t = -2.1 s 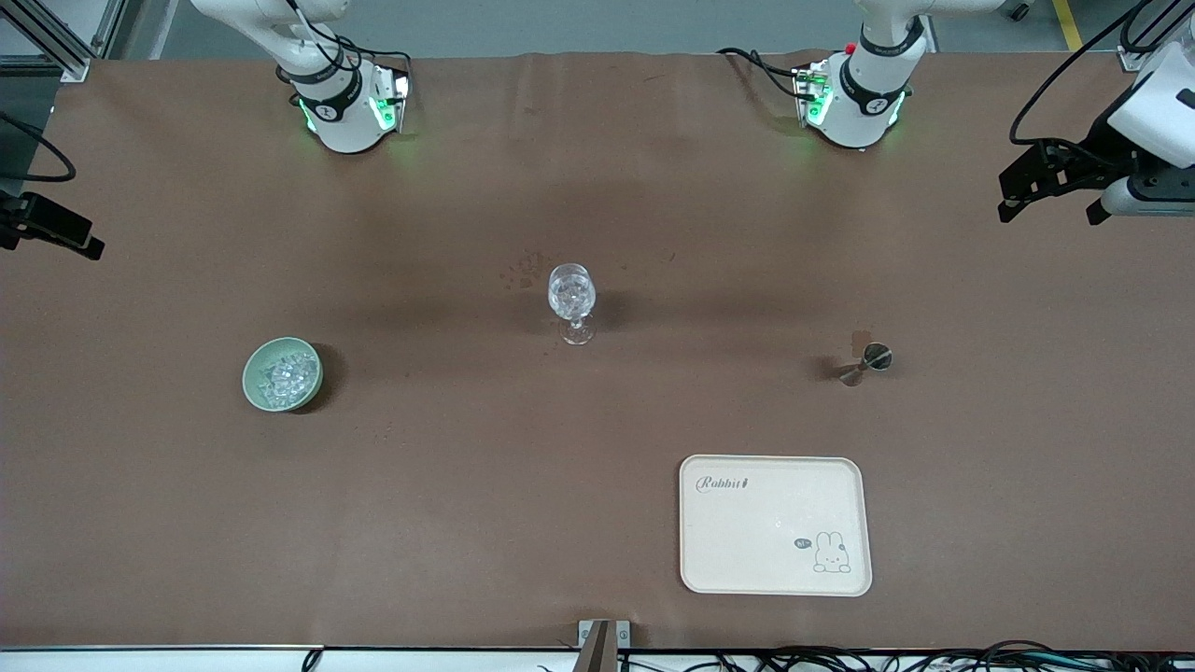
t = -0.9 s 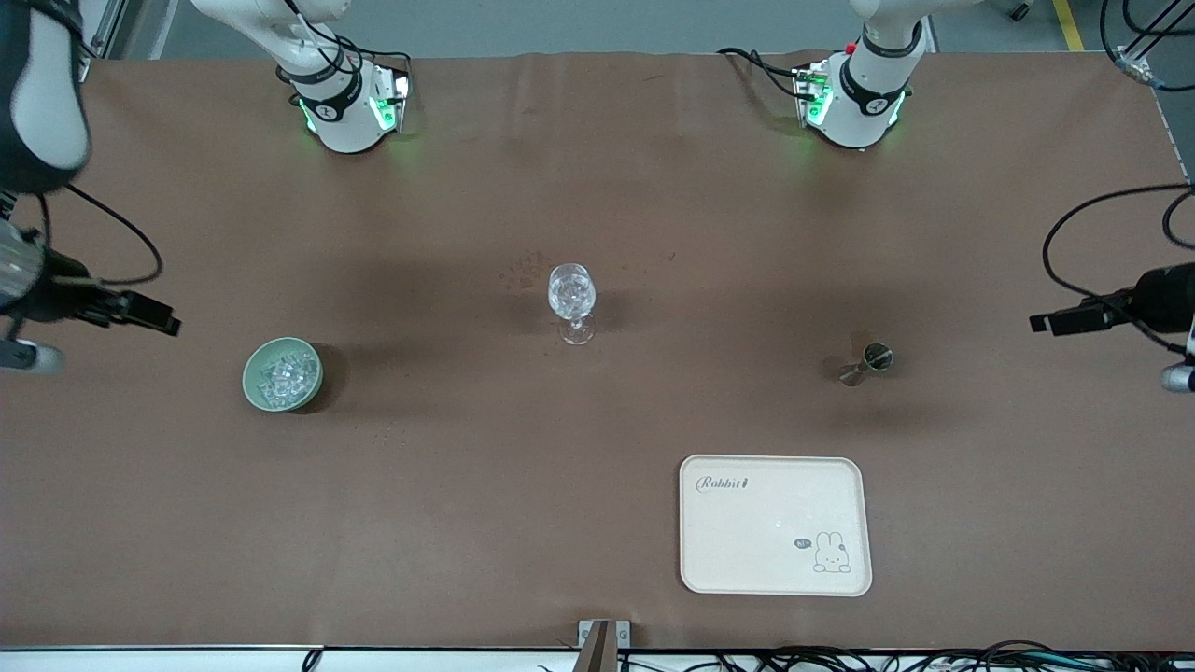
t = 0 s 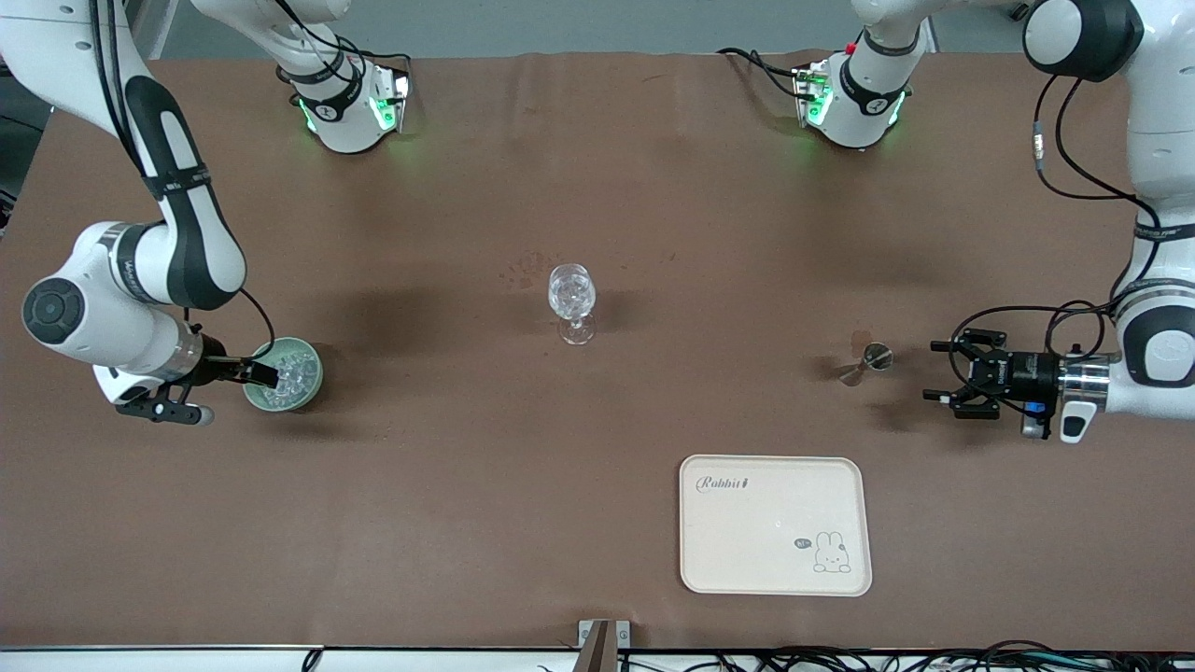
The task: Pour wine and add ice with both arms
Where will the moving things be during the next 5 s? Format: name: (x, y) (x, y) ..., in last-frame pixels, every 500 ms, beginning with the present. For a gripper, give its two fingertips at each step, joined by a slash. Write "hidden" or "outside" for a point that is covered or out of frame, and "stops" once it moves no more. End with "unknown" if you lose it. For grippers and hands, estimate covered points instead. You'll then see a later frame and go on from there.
metal jigger: (866, 364) (866, 364) (866, 364) (866, 364) (866, 364) (865, 364) (854, 364) (817, 359) (729, 319) (640, 284) (607, 276)
ice cube: (291, 375) (291, 375) (291, 375) (291, 375) (291, 375) (286, 375) (246, 377) (159, 360) (82, 286) (77, 263) (77, 258)
robot's left gripper: (923, 392)/(930, 348) (880, 392)/(888, 349) (857, 392)/(868, 351) (855, 387)/(864, 352) (851, 380)/(860, 348) (851, 370)/(855, 356) (843, 369)/(846, 359) (806, 366)/(811, 356) (716, 327)/(723, 316) (641, 298)/(646, 285) (612, 283)/(615, 271)
robot's right gripper: (222, 375)/(271, 382) (249, 376)/(287, 381) (259, 373)/(289, 377) (265, 373)/(285, 376) (269, 374)/(283, 375) (268, 376)/(280, 378) (231, 378)/(244, 380) (135, 367)/(151, 370) (48, 283)/(68, 286) (46, 263)/(65, 266) (48, 264)/(67, 267)

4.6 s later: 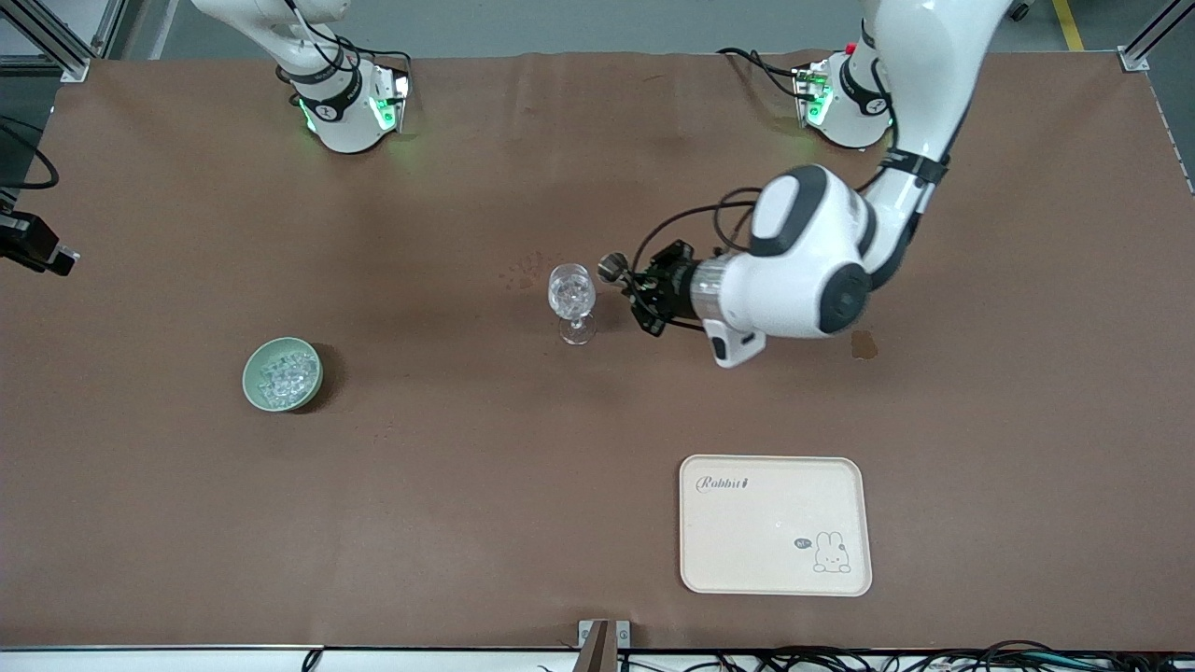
metal jigger: (620, 276) (604, 276) (594, 279) (591, 283) (591, 288) (594, 293) (596, 298) (654, 346) (766, 442) (801, 485) (813, 500)
ice cube: (77, 258) (77, 258) (77, 258) (77, 258) (87, 258) (109, 258) (131, 259) (225, 259) (421, 261) (568, 269) (588, 280)
robot's left gripper: (628, 291)/(633, 279) (614, 287)/(617, 274) (614, 293)/(616, 280) (615, 298)/(616, 286) (614, 299)/(616, 287) (611, 298)/(613, 286) (590, 281)/(592, 268) (658, 358)/(658, 344) (776, 456)/(774, 442) (786, 498)/(782, 485) (797, 515)/(792, 503)
robot's right gripper: (49, 265)/(68, 268) (48, 265)/(67, 267) (49, 265)/(68, 268) (51, 266)/(70, 268) (51, 266)/(70, 268) (51, 266)/(71, 268) (56, 266)/(75, 269) (193, 259)/(212, 262) (411, 273)/(428, 276) (536, 267)/(551, 272) (561, 269)/(575, 274)

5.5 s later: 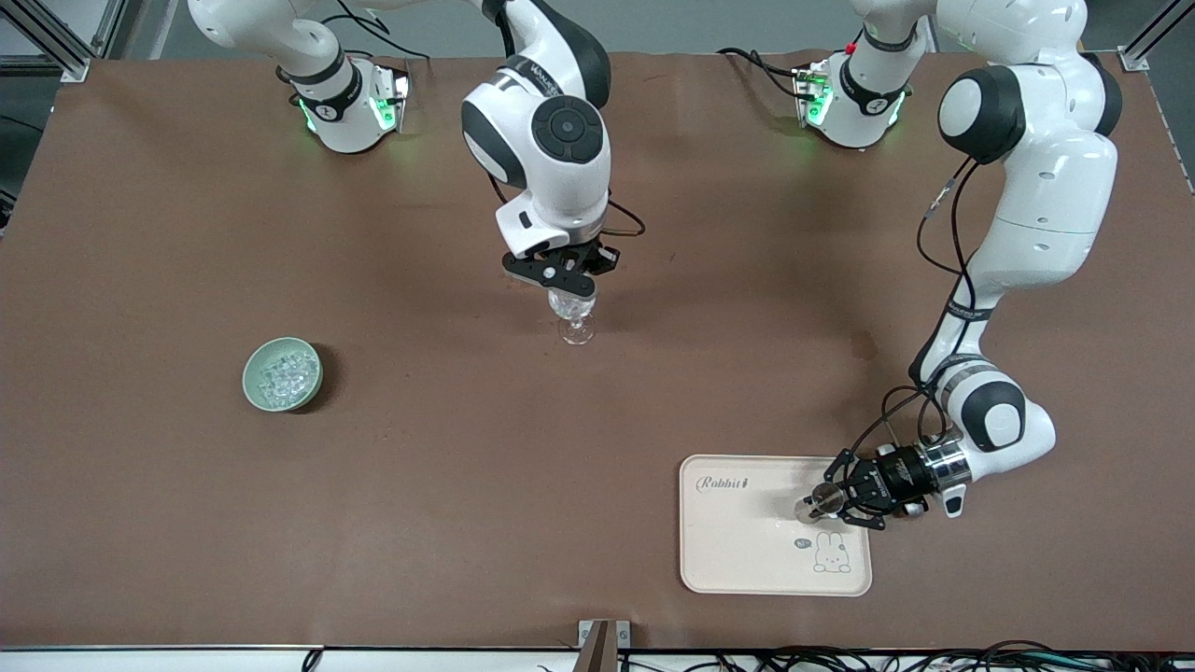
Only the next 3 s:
robot's left gripper: (811, 515)/(805, 503) (824, 526)/(809, 489) (881, 481)/(887, 434) (921, 453)/(950, 415) (957, 409)/(1008, 385) (1026, 322)/(1099, 312) (1017, 253)/(1102, 251)
robot's right gripper: (565, 268)/(579, 273) (564, 270)/(578, 275) (560, 270)/(579, 276) (542, 276)/(579, 290) (392, 273)/(455, 296) (113, 267)/(184, 290) outside/(34, 256)

